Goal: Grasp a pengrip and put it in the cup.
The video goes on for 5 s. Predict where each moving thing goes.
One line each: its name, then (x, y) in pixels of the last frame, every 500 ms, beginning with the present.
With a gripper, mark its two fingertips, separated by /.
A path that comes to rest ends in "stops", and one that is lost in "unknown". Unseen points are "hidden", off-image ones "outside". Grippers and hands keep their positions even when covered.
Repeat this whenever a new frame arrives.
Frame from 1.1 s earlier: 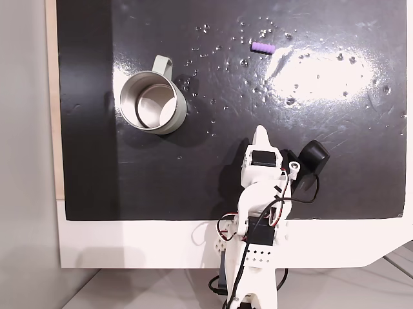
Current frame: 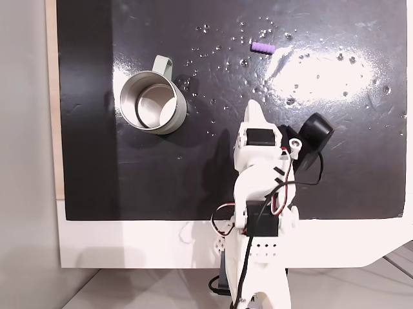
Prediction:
purple pen grip: (263, 48) hidden hidden hidden hidden hidden hidden (281, 75) hidden hidden hidden
gripper: (252, 104)/(252, 104) (248, 56)/(248, 56) (240, 43)/(240, 42) (251, 51)/(258, 38) (265, 56)/(274, 40) (263, 55)/(270, 43) (265, 62)/(265, 61) (282, 80)/(282, 80) (186, 65)/(186, 64) (152, 80)/(151, 79) (152, 80)/(140, 42)

